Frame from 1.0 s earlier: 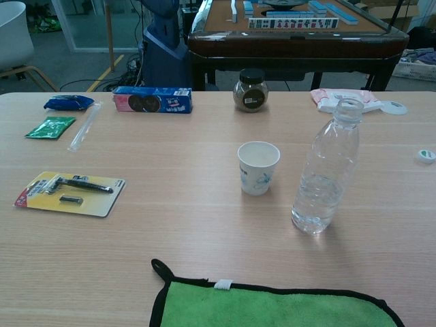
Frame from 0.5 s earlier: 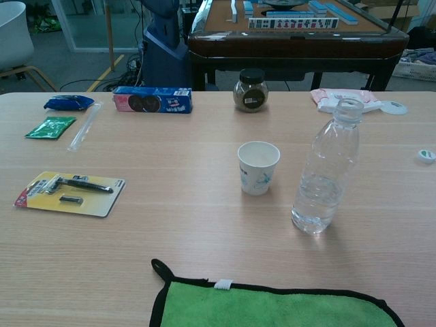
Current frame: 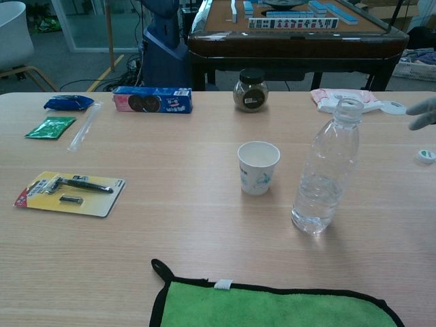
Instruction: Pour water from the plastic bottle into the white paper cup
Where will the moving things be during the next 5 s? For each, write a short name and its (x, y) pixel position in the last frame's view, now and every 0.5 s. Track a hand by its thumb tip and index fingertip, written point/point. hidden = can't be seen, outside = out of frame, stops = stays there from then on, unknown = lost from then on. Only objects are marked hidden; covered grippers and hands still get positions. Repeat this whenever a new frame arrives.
clear plastic water bottle: (327, 170) (327, 170) (326, 170) (321, 172) (315, 173) (316, 167) (325, 145) (331, 117) (340, 108) (346, 110) (351, 112)
right robot hand: (435, 189)/(407, 112) (365, 206)/(337, 132) (336, 206)/(312, 136) (316, 211)/(294, 147) (305, 217)/(284, 162) (296, 208)/(293, 162) (305, 189)/(308, 136) (328, 158)/(320, 100) (345, 139)/(328, 86) (357, 138)/(332, 88) (366, 136)/(336, 87)

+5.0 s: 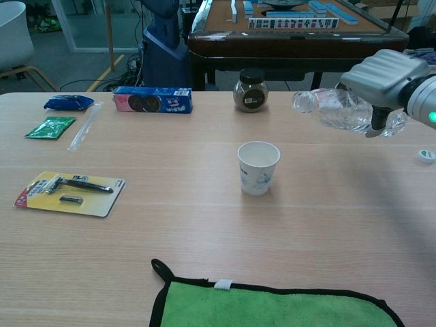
clear plastic water bottle: (351, 112) (343, 112) (339, 114) (327, 116) (320, 115) (319, 115) (320, 118) (321, 124) (322, 120) (331, 118) (333, 129)
right robot hand: (366, 136)/(336, 87) (361, 133)/(328, 88) (362, 131)/(325, 91) (355, 130)/(315, 92) (351, 127)/(309, 90) (350, 127)/(308, 90) (349, 131)/(309, 93) (335, 149)/(310, 104) (318, 155)/(312, 105) (312, 156)/(321, 109) (314, 166)/(320, 123)

